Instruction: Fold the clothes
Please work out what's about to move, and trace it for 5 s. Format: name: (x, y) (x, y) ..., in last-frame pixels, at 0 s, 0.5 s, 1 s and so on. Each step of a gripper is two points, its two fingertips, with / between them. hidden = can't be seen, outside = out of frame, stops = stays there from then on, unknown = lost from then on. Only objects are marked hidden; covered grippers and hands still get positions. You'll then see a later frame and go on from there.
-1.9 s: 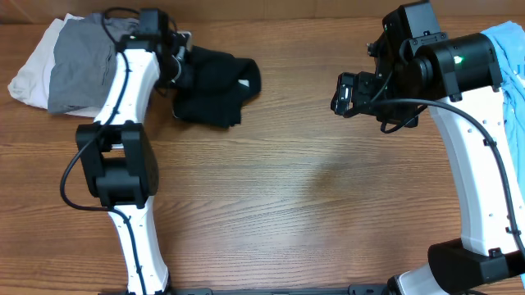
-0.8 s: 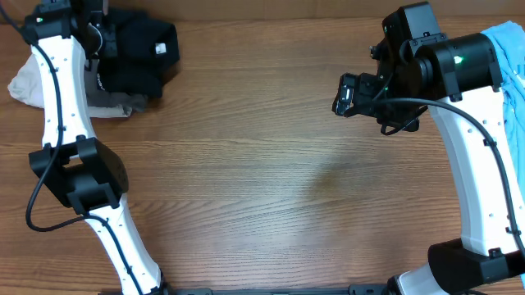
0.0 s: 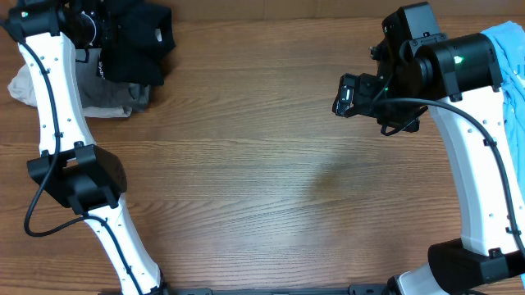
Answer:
folded black garment: (135, 44) (120, 43) (125, 40) (130, 38) (118, 39) (109, 45) (101, 52) (95, 56) stops
robot's left gripper: (110, 33)/(112, 33) (92, 34)/(94, 33) (103, 32)/(104, 31) (107, 24)/(109, 23) (96, 27)/(98, 27) (81, 39)/(84, 38) (54, 49)/(67, 46) (40, 58)/(58, 51) (80, 38)/(80, 38) (103, 55)/(103, 55) (75, 22)/(75, 22)

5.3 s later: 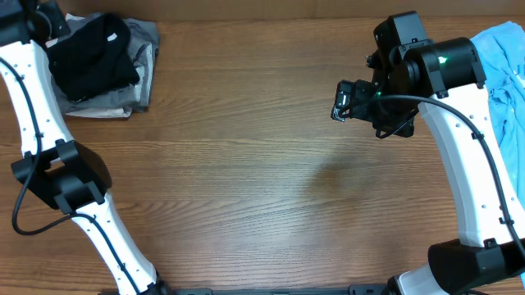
robot's left gripper: (47, 26)/(47, 26) (74, 74)/(74, 74) (58, 61)/(58, 61) (85, 83)/(85, 83) (116, 93)/(116, 93) (76, 45)/(76, 45) (110, 92)/(111, 92) (114, 82)/(115, 82) (59, 54)/(106, 31) (89, 114)/(147, 105) (112, 218)/(170, 223)
robot's right gripper: (333, 119)/(377, 128) (333, 119)/(378, 129) (333, 120)/(378, 129) (334, 122)/(379, 132) (334, 122)/(379, 131) (333, 119)/(377, 127) (333, 120)/(378, 128) (332, 118)/(377, 126) (344, 102)/(392, 114) (401, 171)/(452, 173) (401, 174)/(450, 181)

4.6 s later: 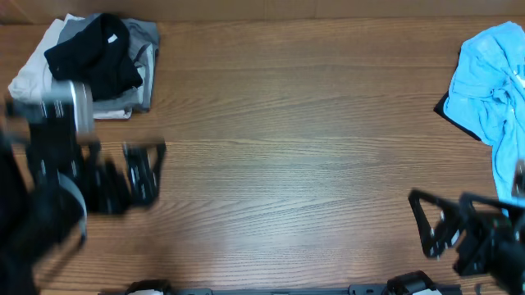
robot's left gripper: (99, 146)/(157, 141) (115, 223)/(171, 227) (118, 225)/(173, 226) stops
robot's right gripper: (409, 195)/(460, 195) (392, 169)/(440, 177) (377, 159)/(424, 169) (372, 158)/(419, 168) (370, 150)/(417, 159) (378, 167)/(418, 169) (368, 169)/(408, 161) (383, 164)/(425, 162) (387, 163)/(428, 165) stops

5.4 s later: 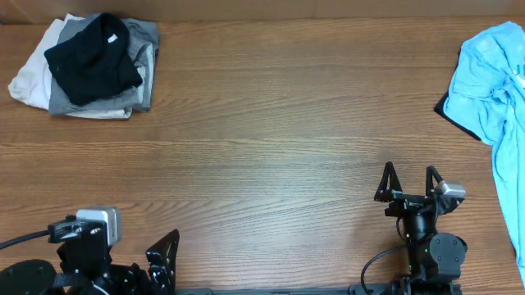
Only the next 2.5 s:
robot's left gripper: (118, 227)/(173, 228) (137, 179)/(187, 187) (146, 171)/(187, 172) (145, 175)/(184, 171) (139, 175)/(179, 171) (139, 175)/(179, 171)

